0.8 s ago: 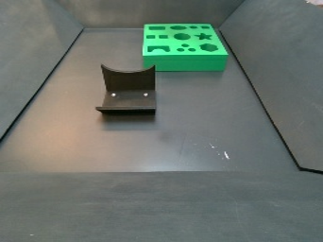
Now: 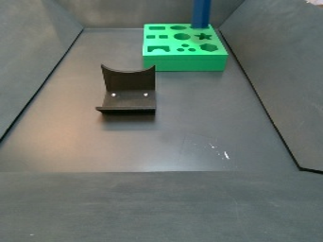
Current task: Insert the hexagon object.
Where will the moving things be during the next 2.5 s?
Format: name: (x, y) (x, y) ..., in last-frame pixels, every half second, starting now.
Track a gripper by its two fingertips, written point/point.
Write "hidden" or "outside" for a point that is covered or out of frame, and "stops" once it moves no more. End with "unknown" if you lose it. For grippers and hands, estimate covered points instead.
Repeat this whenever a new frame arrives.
blue hexagonal peg: (202, 1) (208, 13) (213, 22) (212, 24) (211, 27) (211, 30)
robot gripper: outside outside (205, 2)/(228, 5) (204, 5)/(227, 8) (202, 13)/(224, 16) (201, 19)/(223, 21)

